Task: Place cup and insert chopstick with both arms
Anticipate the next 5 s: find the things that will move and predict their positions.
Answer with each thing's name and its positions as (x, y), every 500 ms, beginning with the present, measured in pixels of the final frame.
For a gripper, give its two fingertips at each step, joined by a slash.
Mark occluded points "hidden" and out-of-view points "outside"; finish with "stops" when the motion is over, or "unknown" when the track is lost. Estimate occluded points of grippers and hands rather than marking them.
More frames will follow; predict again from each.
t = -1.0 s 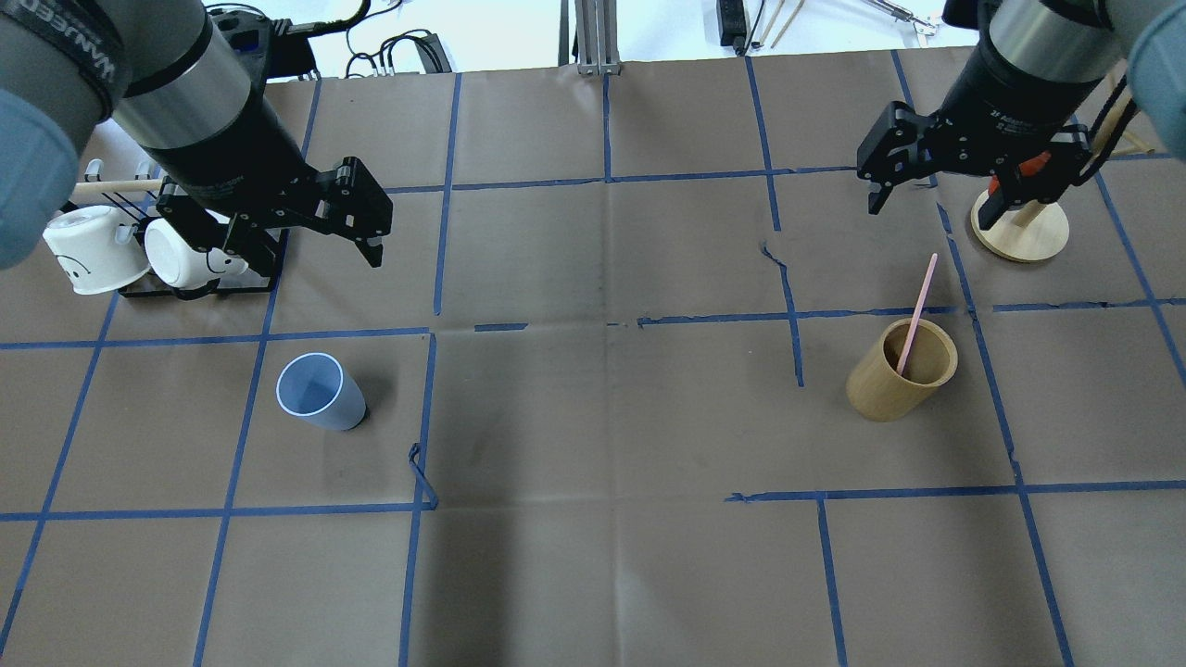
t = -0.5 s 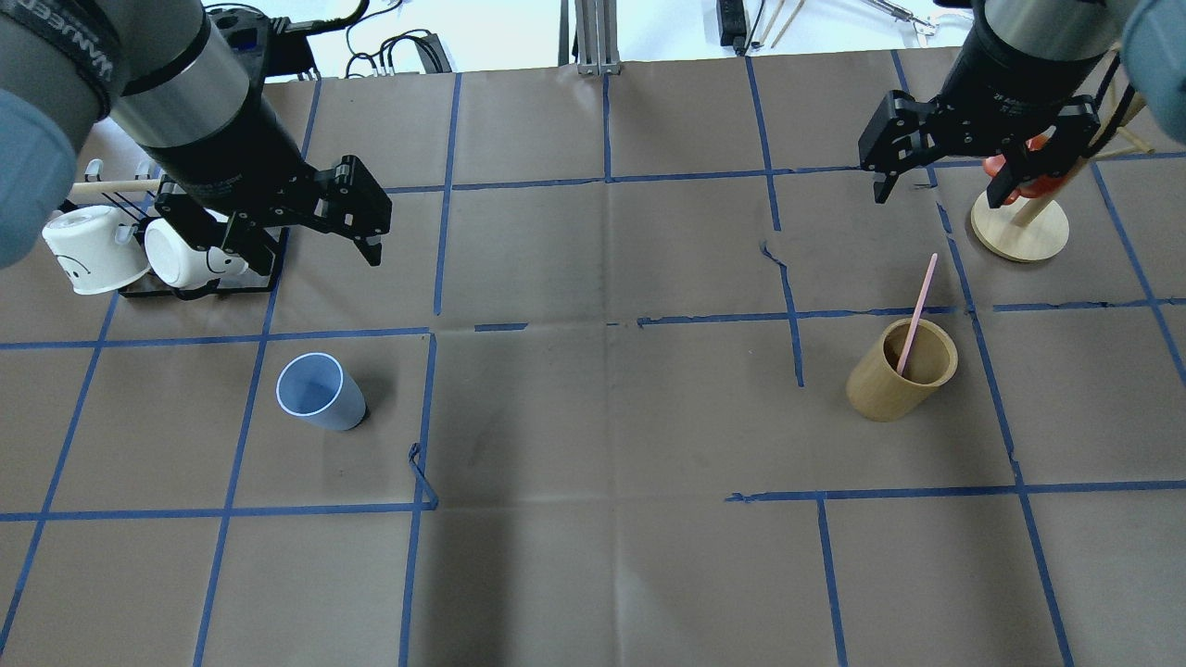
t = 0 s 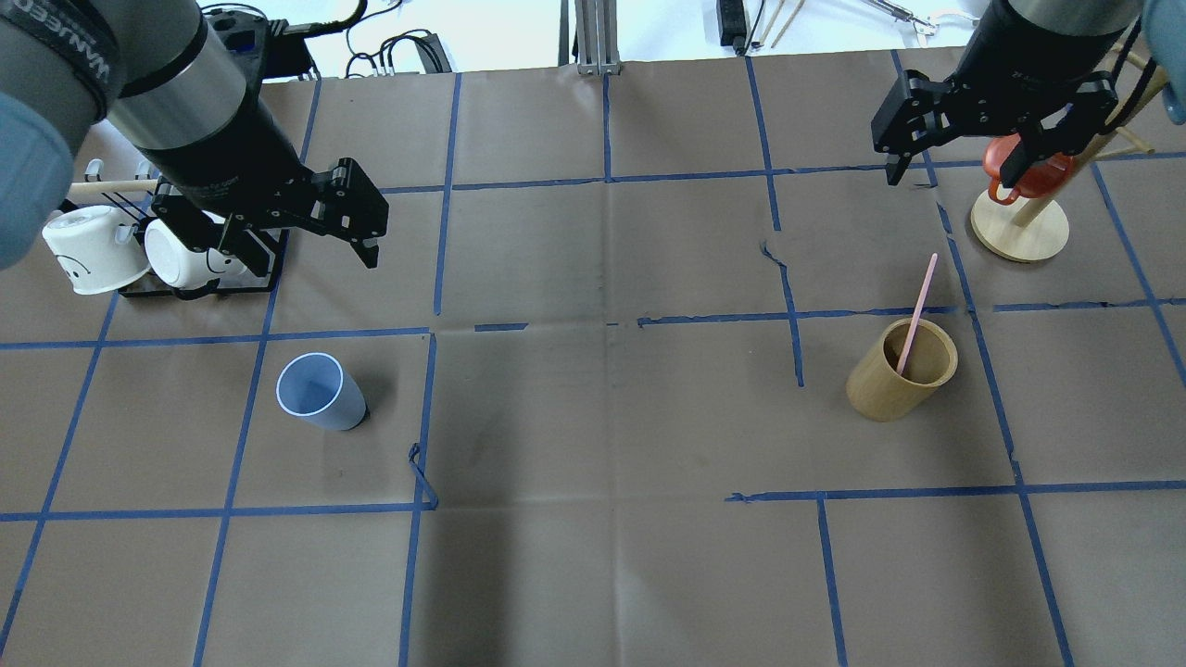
light blue cup: (321, 391) (321, 391) (321, 391) (321, 391) (321, 391) (344, 363) (440, 331) (555, 312) (597, 309) stops
pink chopstick: (915, 322) (915, 322) (915, 322) (915, 322) (915, 322) (915, 322) (915, 322) (915, 322) (925, 316) (941, 294) (956, 237)
robot's left gripper: (270, 267)/(370, 259) (250, 269)/(348, 265) (266, 330)/(345, 326) (317, 376)/(380, 375) (337, 384)/(364, 384) (354, 367)/(357, 367) (460, 316)/(463, 316) (599, 294)/(602, 293) (615, 302)/(622, 301) (593, 289)/(643, 276) (507, 229)/(592, 212)
robot's right gripper: (897, 177)/(1002, 180) (941, 169)/(1047, 171) (943, 161)/(1049, 163) (931, 152)/(1025, 144) (913, 211)/(1000, 201) (905, 241)/(991, 232) (898, 261)/(982, 253) (911, 276)/(952, 273) (929, 273)/(935, 273) (964, 206)/(970, 206) (992, 128)/(999, 128)

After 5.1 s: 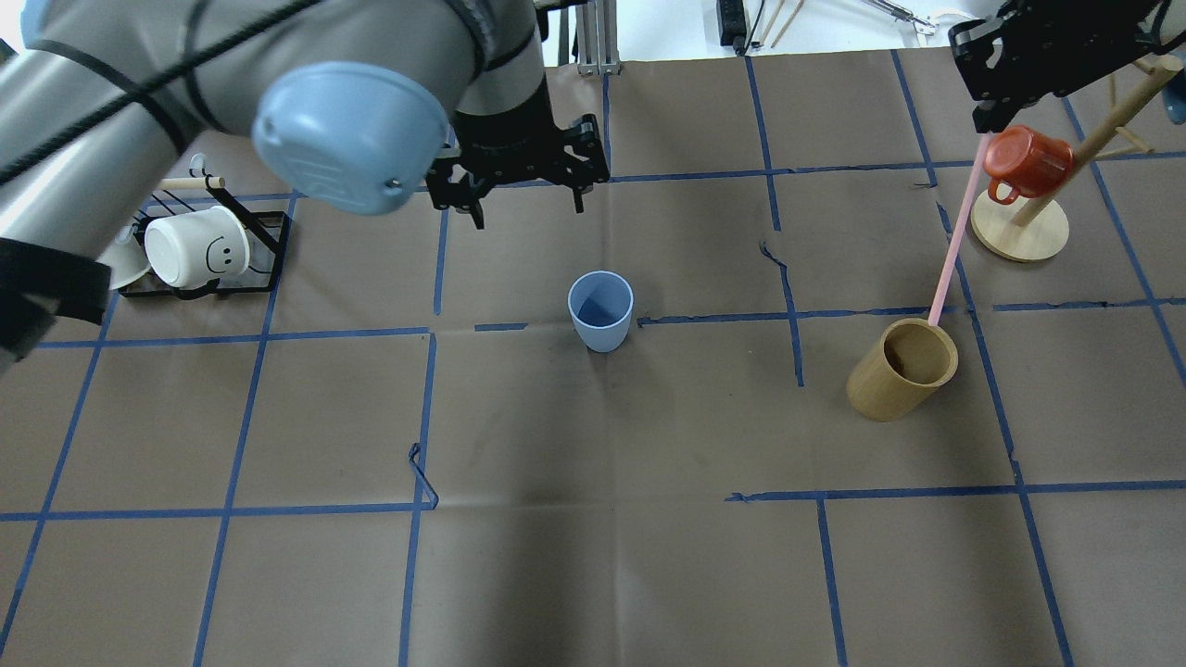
pink chopstick: (958, 228) (849, 191) (675, 153) (593, 186) (596, 232) (597, 247) (597, 260) stops
robot's left gripper: (482, 221)/(571, 206) (328, 210)/(427, 211) (286, 247)/(383, 252) (272, 229)/(372, 223) (262, 226)/(363, 217) (262, 228)/(363, 219) stops
robot's right gripper: (980, 124)/(988, 124) (863, 92)/(870, 92) (687, 60)/(693, 60) (595, 101)/(601, 101) (599, 154)/(605, 154) (601, 178)/(606, 178) (586, 171)/(631, 173) (647, 112)/(734, 116) (787, 137)/(888, 144) (828, 177)/(932, 189) (828, 199)/(931, 202)

